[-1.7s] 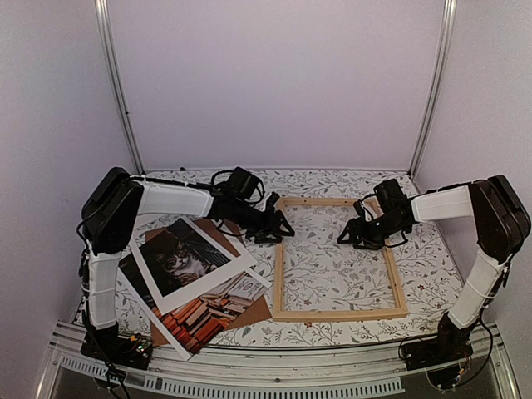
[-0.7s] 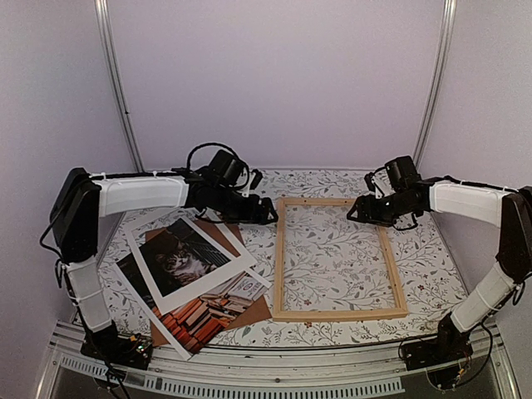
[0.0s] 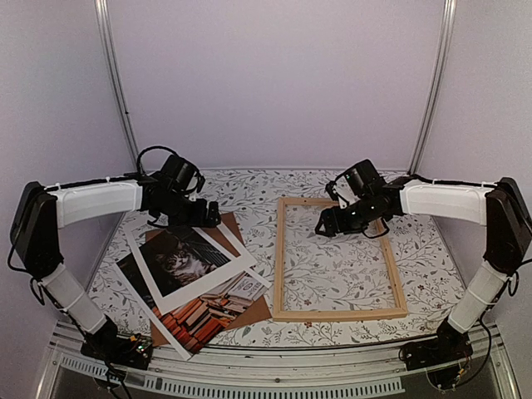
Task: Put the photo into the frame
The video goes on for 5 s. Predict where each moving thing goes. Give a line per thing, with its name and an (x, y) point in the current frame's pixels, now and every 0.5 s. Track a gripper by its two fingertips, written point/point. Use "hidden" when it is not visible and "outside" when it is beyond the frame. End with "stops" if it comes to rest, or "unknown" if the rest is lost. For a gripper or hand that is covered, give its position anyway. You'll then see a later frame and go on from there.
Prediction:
white mat border: (186, 249) (186, 249) (186, 249) (186, 249) (187, 248) (191, 248) (197, 246) (198, 242) (197, 236) (195, 218) (200, 182)
robot's left gripper: (190, 221)/(218, 221) (162, 235)/(188, 227) (136, 242)/(158, 226) (121, 245)/(139, 226) (127, 246)/(142, 229) (136, 243)/(146, 228) (145, 239)/(152, 225) (153, 230)/(157, 222) (159, 227)/(160, 225) (159, 198)/(159, 198) (175, 148)/(175, 148)
robot's right gripper: (316, 231)/(336, 230) (254, 248)/(273, 243) (244, 261)/(263, 257) (248, 257)/(267, 254) (245, 255)/(264, 253) (240, 255)/(259, 255) (240, 255)/(258, 255) (240, 255)/(258, 255) (240, 255)/(258, 255) (243, 246)/(263, 245) (285, 200)/(305, 202)

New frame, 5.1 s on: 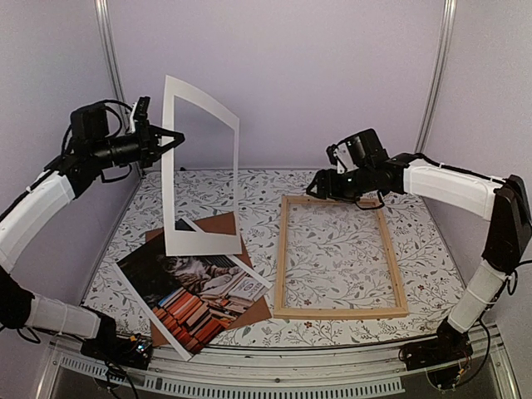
white mat border: (203, 173) (290, 168) (319, 218) (332, 240) (330, 246) (328, 249) (330, 250) (335, 249) (336, 249) stops
robot's left gripper: (183, 138)/(183, 138) (266, 125)/(266, 125) (305, 172)/(305, 172) (302, 206)/(302, 205) (295, 220)/(300, 213) (288, 229)/(297, 222) (290, 224)/(294, 222) (295, 227)/(298, 225) (298, 229)/(302, 227) (292, 234)/(304, 228) (289, 236)/(306, 228)
robot's right gripper: (308, 191)/(328, 195) (390, 175)/(410, 183) (415, 182)/(436, 190) (411, 194)/(430, 202) (407, 197)/(426, 205) (404, 201)/(422, 209) (402, 202)/(420, 211) (402, 202)/(420, 211) (401, 205)/(419, 213) stops

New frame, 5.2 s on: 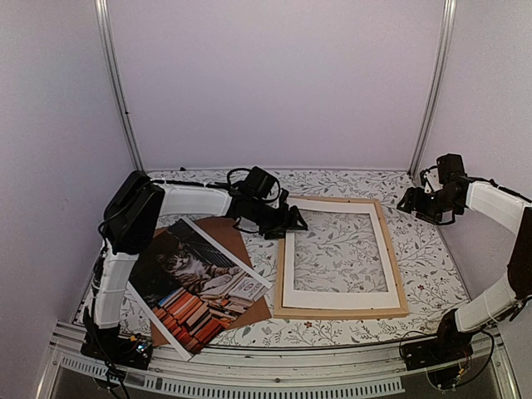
robot's left gripper: (288, 235)/(306, 228) (285, 234)/(305, 228) (286, 231)/(306, 227) (281, 229)/(303, 226) (253, 187)/(284, 190) (196, 212)/(226, 215) (148, 241)/(174, 231) (138, 263)/(160, 246) (126, 268)/(148, 248) (116, 280)/(139, 259) (122, 287)/(144, 266)
robot's right gripper: (398, 206)/(416, 215) (398, 206)/(416, 215) (397, 208)/(415, 217) (396, 209)/(415, 217) (383, 200)/(405, 207) (314, 214)/(337, 213) (242, 258)/(263, 251) (251, 276)/(269, 268) (252, 280)/(268, 273) (250, 280)/(267, 274) (247, 282)/(264, 277)

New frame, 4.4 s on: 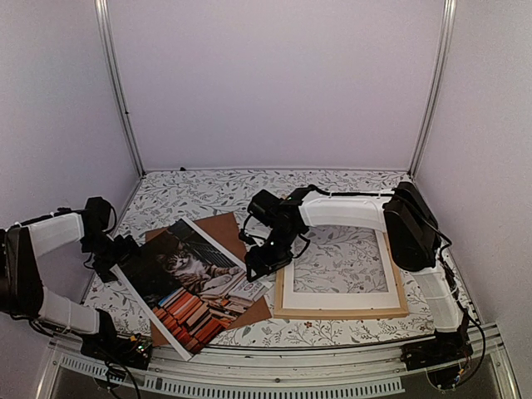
cat and books photo: (189, 280) (191, 281) (192, 281) (194, 282) (194, 278) (225, 234) (238, 215) (232, 214) (227, 216) stops
robot's left gripper: (117, 278)/(140, 257) (121, 288)/(143, 267) (127, 282)/(146, 262) (129, 281)/(148, 260) (126, 272)/(145, 252) (134, 232)/(154, 213) (193, 197)/(213, 179) (237, 201)/(258, 185) (244, 198)/(264, 186) (245, 201)/(258, 196) (249, 199)/(255, 197)
robot's right gripper: (251, 280)/(268, 273) (248, 282)/(265, 276) (247, 283)/(260, 279) (253, 280)/(258, 279) (254, 274)/(254, 274) (275, 231)/(275, 231) (279, 210)/(279, 210) (266, 216)/(266, 216) (261, 219)/(261, 219) (260, 223)/(260, 223) (257, 224)/(258, 223)

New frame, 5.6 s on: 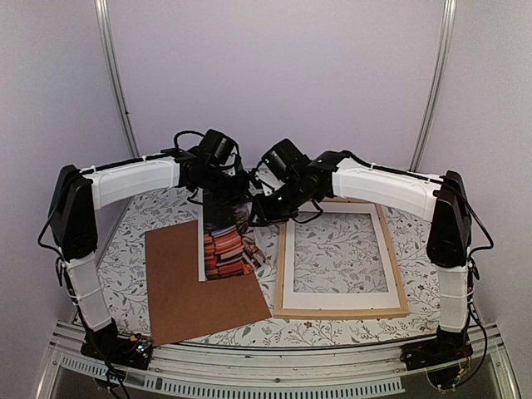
cat and books photo: (232, 219) (232, 215) (259, 179) (285, 194) (312, 227) (335, 253) (334, 247) (338, 247) (341, 248) (337, 249) (343, 246)
robot's left gripper: (252, 199)/(252, 199) (249, 190)/(249, 190) (253, 151)/(253, 151) (307, 121)/(307, 121) (341, 168)/(341, 168) (301, 230)/(301, 230) (296, 230)/(296, 230) (301, 227)/(301, 227) (303, 231)/(305, 229) (300, 235)/(300, 235) (312, 221)/(312, 221)
robot's right gripper: (250, 226)/(257, 225) (254, 226)/(273, 224) (315, 186)/(335, 189) (397, 180)/(416, 188) (414, 191)/(433, 199) (409, 196)/(428, 205) (406, 201)/(424, 210) (403, 206)/(421, 215) (402, 208)/(420, 217) stops

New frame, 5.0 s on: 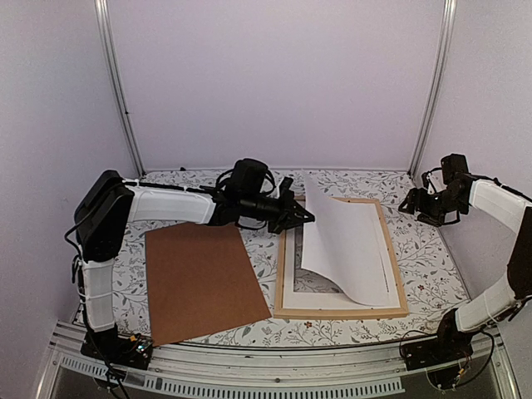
white mat border: (336, 254) (336, 254) (336, 254) (336, 254) (336, 254) (335, 255) (334, 255) (328, 257) (325, 259) (321, 261) (319, 263)
cat and books photo: (343, 245) (349, 240) (351, 246) (349, 250) (339, 252) (332, 253) (329, 253) (322, 254) (325, 249) (327, 244) (328, 239)
wooden picture frame: (336, 255) (336, 255) (336, 255) (336, 255) (336, 255) (335, 255) (334, 256) (328, 258) (325, 260) (321, 262) (319, 263)
robot's left gripper: (313, 219)/(313, 219) (326, 198)/(326, 198) (327, 210)/(327, 210) (320, 221)/(325, 217) (307, 241)/(316, 235) (297, 252)/(302, 249) (293, 255)/(293, 255) (287, 252)/(287, 252) (285, 247)/(285, 247) (297, 230)/(297, 230) (295, 227)/(295, 227)
robot's right gripper: (400, 208)/(418, 218) (400, 209)/(418, 218) (400, 209)/(418, 219) (398, 214)/(417, 224) (382, 231)/(401, 239) (379, 234)/(397, 242) (373, 243)/(391, 250) (360, 242)/(379, 247) (354, 241)/(375, 247) (351, 236)/(373, 242) (358, 237)/(378, 242)

